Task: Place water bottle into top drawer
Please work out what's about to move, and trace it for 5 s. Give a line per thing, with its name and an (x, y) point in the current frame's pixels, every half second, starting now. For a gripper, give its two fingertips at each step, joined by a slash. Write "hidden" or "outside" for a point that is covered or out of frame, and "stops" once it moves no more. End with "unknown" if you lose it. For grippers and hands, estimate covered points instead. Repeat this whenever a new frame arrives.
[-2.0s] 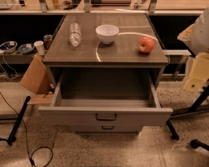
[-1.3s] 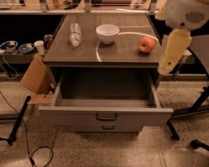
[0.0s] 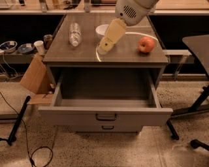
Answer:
robot gripper: (101, 53)/(119, 12) (87, 56)/(111, 19) (85, 55)/(111, 20) (74, 50)/(104, 20) (63, 45)/(97, 21) (61, 42)/(97, 23) (59, 38)/(96, 25) (56, 37)/(95, 26) (54, 36)/(94, 28) (48, 41)/(88, 33) (46, 46)/(85, 39)

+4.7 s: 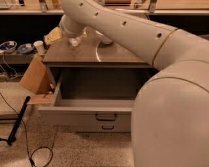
clear plastic water bottle: (75, 35) (75, 35) (75, 35) (75, 35) (75, 35) (75, 35) (74, 35) (73, 35) (72, 35) (75, 31) (79, 28)
robot gripper: (46, 43)/(86, 35) (46, 46)/(85, 40) (49, 48)/(86, 42) (52, 46)/(86, 38) (55, 44)/(86, 35) (56, 44)/(86, 34) (60, 45)/(84, 34) (63, 44)/(81, 34) (68, 40)/(77, 36) (71, 38)/(83, 32) (76, 37)/(89, 30)

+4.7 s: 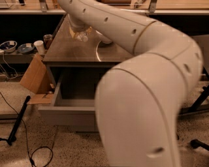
clear plastic water bottle: (77, 29) (81, 28) (86, 32) (92, 39) (97, 48) (99, 58) (95, 68) (89, 77) (88, 87) (89, 90) (90, 89)
robot gripper: (73, 37)/(88, 31) (77, 37)/(90, 30) (84, 42)/(95, 32) (92, 50)/(100, 37) (99, 60)/(105, 46) (102, 71)/(107, 56) (99, 81)/(103, 65) (95, 89)/(98, 74) (93, 97)/(96, 83) (93, 100)/(97, 87) (92, 99)/(98, 86)

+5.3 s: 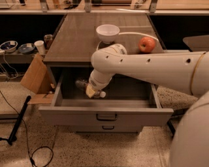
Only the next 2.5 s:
robot gripper: (90, 97)/(98, 86) (88, 97)/(98, 87) (88, 95)/(99, 87) (86, 94)/(102, 87) (81, 92)/(109, 85) (77, 90)/(113, 83)

